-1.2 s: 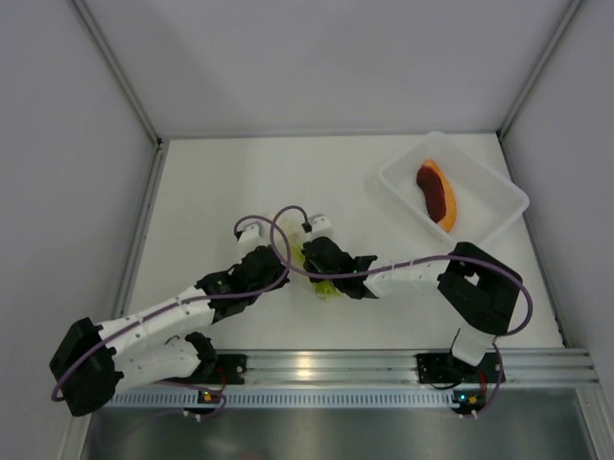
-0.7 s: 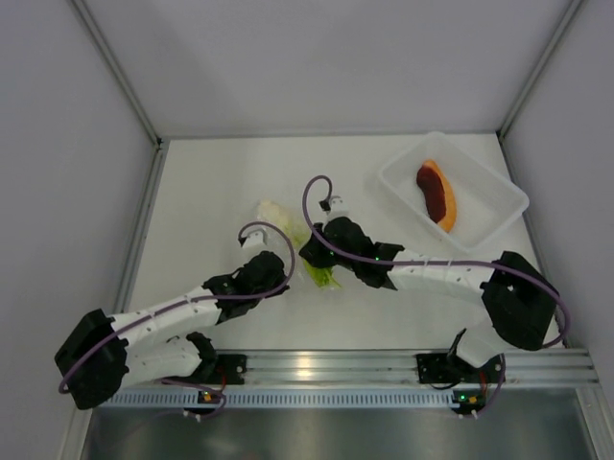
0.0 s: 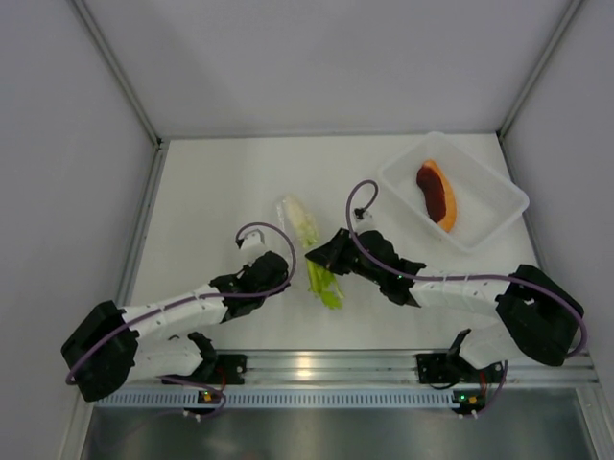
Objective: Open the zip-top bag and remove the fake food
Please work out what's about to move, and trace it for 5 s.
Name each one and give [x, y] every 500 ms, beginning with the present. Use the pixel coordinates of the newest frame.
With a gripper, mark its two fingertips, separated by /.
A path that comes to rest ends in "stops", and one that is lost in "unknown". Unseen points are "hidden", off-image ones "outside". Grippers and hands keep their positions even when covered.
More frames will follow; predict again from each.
clear zip-top bag: [306, 251] [298, 257] [290, 251] [282, 244] [287, 236] [292, 227] [285, 219] [280, 222] [279, 230] [279, 238] [278, 242]
fake celery stalk: [313, 254] [303, 261] [299, 268] [297, 277] [303, 288] [312, 303] [327, 301] [377, 222] [409, 195] [426, 189] [433, 188]
robot's left gripper: [283, 275]/[283, 275] [289, 269]/[289, 269] [274, 265]/[274, 265] [266, 261]/[266, 261] [267, 263]/[267, 263] [262, 254]/[262, 254] [249, 239]/[249, 239] [243, 239]/[243, 239] [240, 241]/[240, 241] [241, 246]/[241, 246] [238, 248]/[238, 248]
robot's right gripper: [309, 255]/[310, 255] [298, 268]/[299, 268] [287, 286]/[289, 285] [294, 297]/[295, 296] [300, 310]/[301, 309] [309, 321]/[309, 319] [332, 323]/[332, 321] [374, 232]/[376, 231] [422, 194]/[424, 193] [436, 199]/[438, 198] [444, 198]/[446, 197]

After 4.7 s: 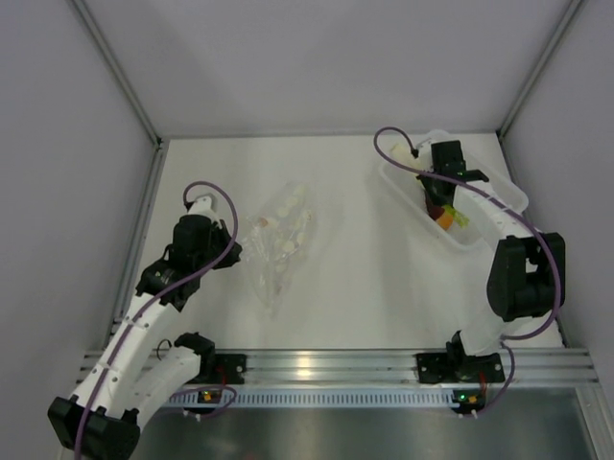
clear zip-top bag: [278, 241] [278, 242] [277, 243] [273, 229] [250, 210] [231, 200] [240, 206] [238, 202] [234, 199] [230, 198] [228, 198]
fake celery stalk: [430, 187] [436, 189] [439, 207] stops
robot's left gripper: [239, 248]/[239, 248] [238, 248]/[238, 248] [238, 249]/[238, 249] [233, 237]/[233, 237] [216, 212]/[216, 212] [213, 179]/[213, 179] [235, 186]/[265, 182] [251, 171]/[282, 163] [204, 202]/[239, 195] [178, 236]/[216, 232] [161, 250]/[201, 245]
robot's right gripper: [441, 199]/[442, 198] [447, 199]/[449, 198] [442, 209]/[463, 199] [447, 175]/[488, 173] [425, 197]/[459, 200] [423, 216]/[454, 216] [443, 231]/[481, 233] [443, 230]/[482, 231] [444, 228]/[485, 227] [454, 241]/[496, 241] [455, 238]/[498, 240]

